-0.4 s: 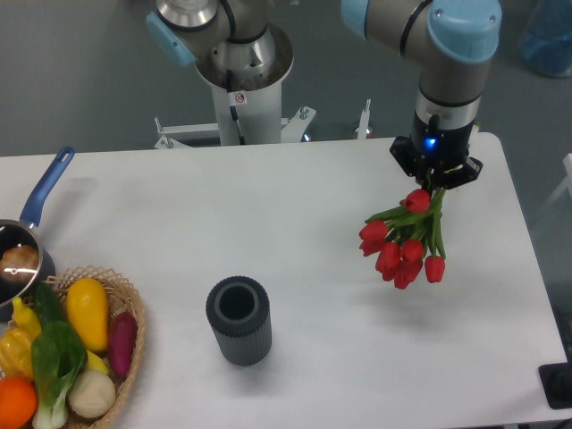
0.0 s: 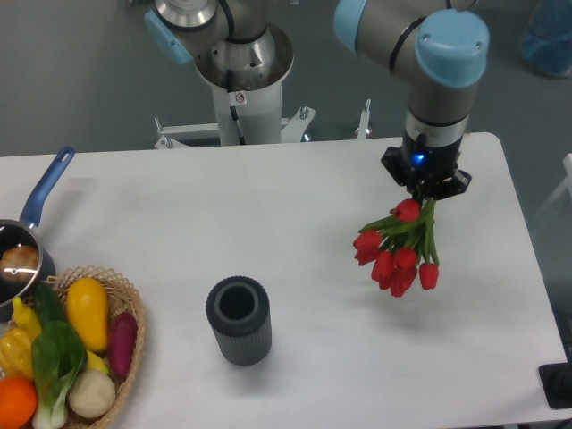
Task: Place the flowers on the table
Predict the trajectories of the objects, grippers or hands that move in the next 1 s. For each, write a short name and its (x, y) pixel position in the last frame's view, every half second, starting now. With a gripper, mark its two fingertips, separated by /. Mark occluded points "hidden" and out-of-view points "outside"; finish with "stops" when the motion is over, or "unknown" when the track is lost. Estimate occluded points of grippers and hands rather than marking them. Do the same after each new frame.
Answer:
red tulip bouquet: (400, 244) (378, 245) (372, 278)
black robot gripper: (420, 199)/(431, 201) (397, 205)/(408, 207) (357, 221)/(386, 233)

